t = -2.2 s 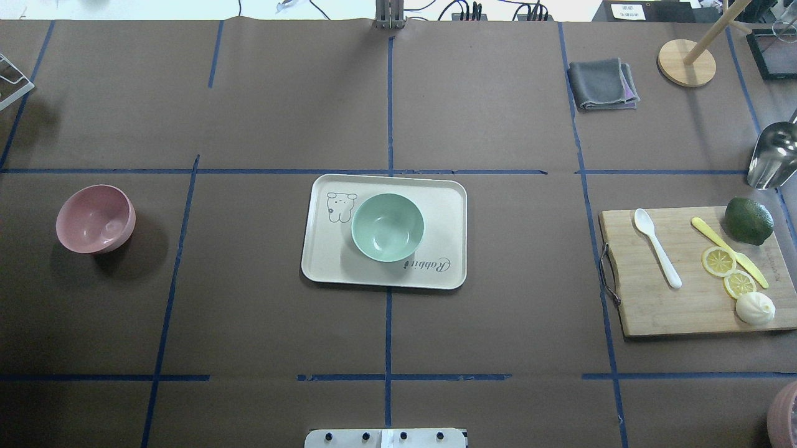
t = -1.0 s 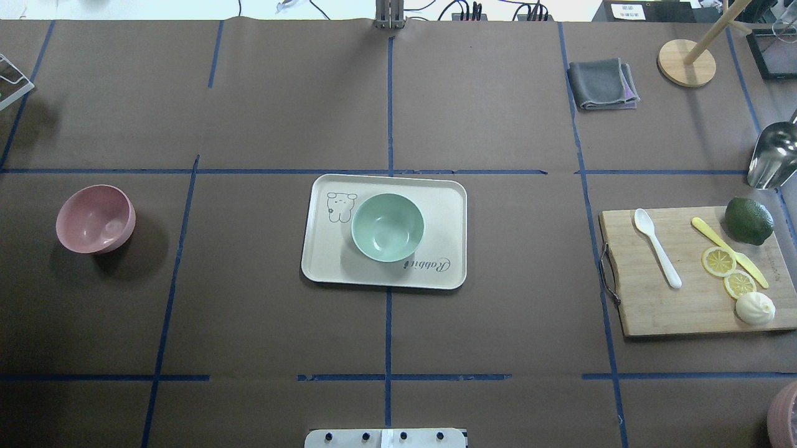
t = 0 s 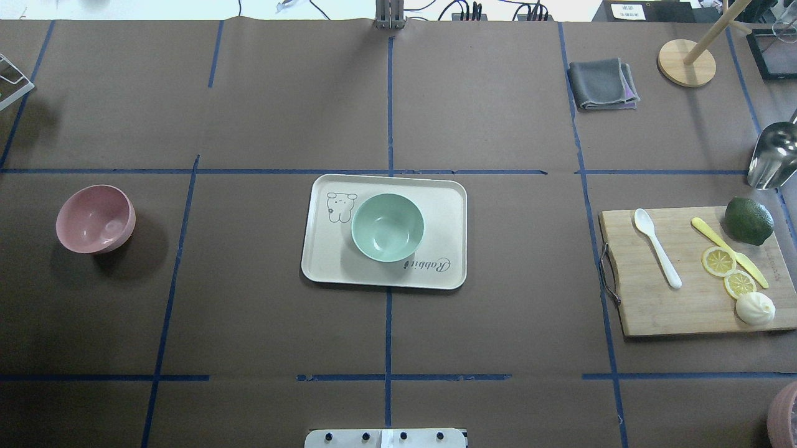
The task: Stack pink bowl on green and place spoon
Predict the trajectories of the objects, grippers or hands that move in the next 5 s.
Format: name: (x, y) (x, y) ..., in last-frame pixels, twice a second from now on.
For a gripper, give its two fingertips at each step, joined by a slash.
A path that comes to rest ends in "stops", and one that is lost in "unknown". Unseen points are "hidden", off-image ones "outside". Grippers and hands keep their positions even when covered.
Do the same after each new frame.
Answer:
pink bowl: (96, 219) (96, 219) (96, 219) (96, 219) (96, 219) (96, 219) (94, 220) (92, 216) (102, 192) (134, 155) (210, 152)
robot's left gripper: outside outside outside outside/(17, 191) (8, 213)/(55, 206) (37, 228)/(79, 220) (56, 232)/(76, 229) (68, 234)/(70, 233) (66, 209)/(69, 208) (101, 169)/(103, 168) (173, 174)/(176, 172)

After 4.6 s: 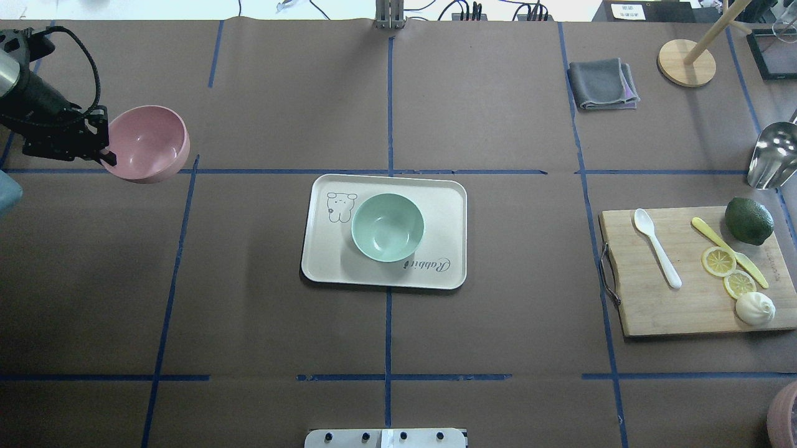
pink bowl: (144, 144) (231, 154) (303, 181) (354, 200) (374, 207) (382, 210) (385, 212) (386, 214) (387, 213) (387, 213) (388, 223)
robot's left gripper: (112, 165)/(114, 164) (198, 178)/(201, 176) (269, 204)/(272, 202) (323, 225)/(325, 224) (340, 230)/(342, 229) (350, 231)/(352, 230) (352, 235)/(354, 234) stops
robot's right gripper: outside outside (763, 184)/outside (750, 186)/outside stops

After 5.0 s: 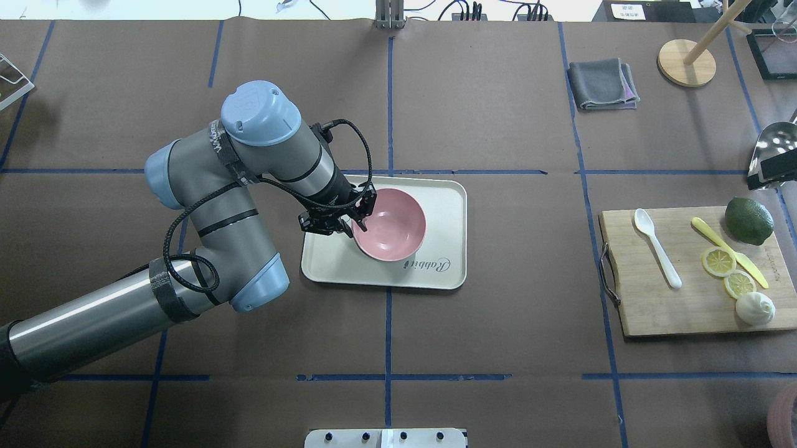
robot's left gripper: (354, 233)/(361, 230) (335, 236)/(374, 217) (303, 209)/(348, 186) (234, 200)/(287, 180) (195, 193)/(251, 174) (159, 193)/(218, 180) (107, 194)/(167, 188) (94, 188)/(154, 182) (90, 184)/(150, 178) stops
robot's right gripper: (751, 187)/outside (751, 187)/outside (748, 191)/(796, 196) (715, 207)/(763, 208) (673, 231)/(721, 230) (651, 241)/(698, 238) (644, 243)/(689, 239) (642, 245)/(685, 242) (636, 245)/(670, 241) stops

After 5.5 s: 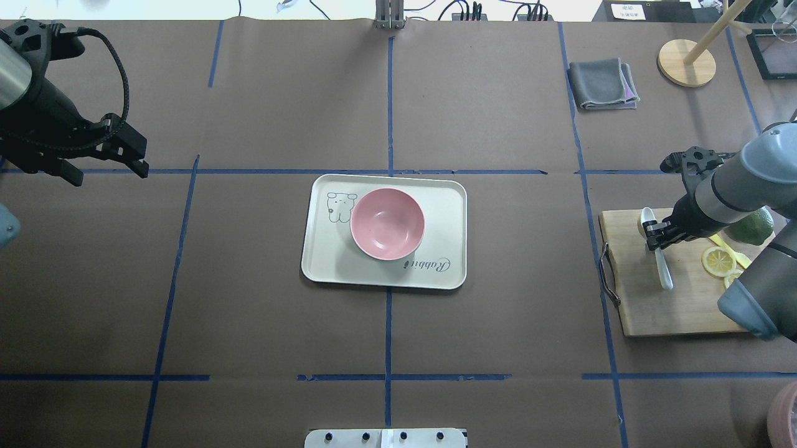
white plastic spoon: (656, 248) (650, 242) (627, 220) (539, 225) (454, 230) (416, 228) (407, 233) (398, 238) (390, 243) stops
robot's left gripper: (84, 181)/(145, 173) (83, 181)/(144, 173) (66, 181)/(125, 182) (14, 180)/(72, 188) (1, 176)/(60, 185) outside/(57, 188) outside/(57, 188) outside/(57, 188) outside/(57, 188) outside/(38, 191) outside
robot's right gripper: (651, 248)/(658, 248) (648, 245)/(655, 244) (622, 221)/(630, 220) (540, 217)/(548, 217) (449, 224)/(457, 225) (393, 217)/(401, 219) (380, 225)/(388, 226) (382, 238)/(390, 240) (369, 233)/(406, 244) (394, 184)/(444, 202) (510, 148)/(561, 153)

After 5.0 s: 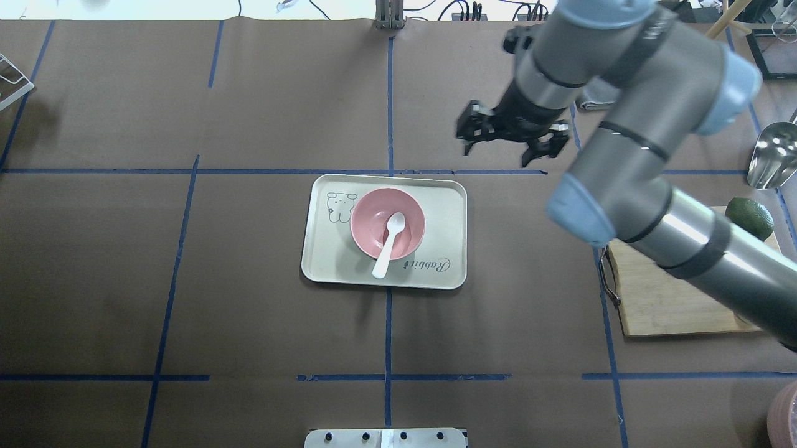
robot's right gripper: (523, 146)/(574, 151) (687, 145)/(734, 138) outside outside outside outside outside outside outside outside outside

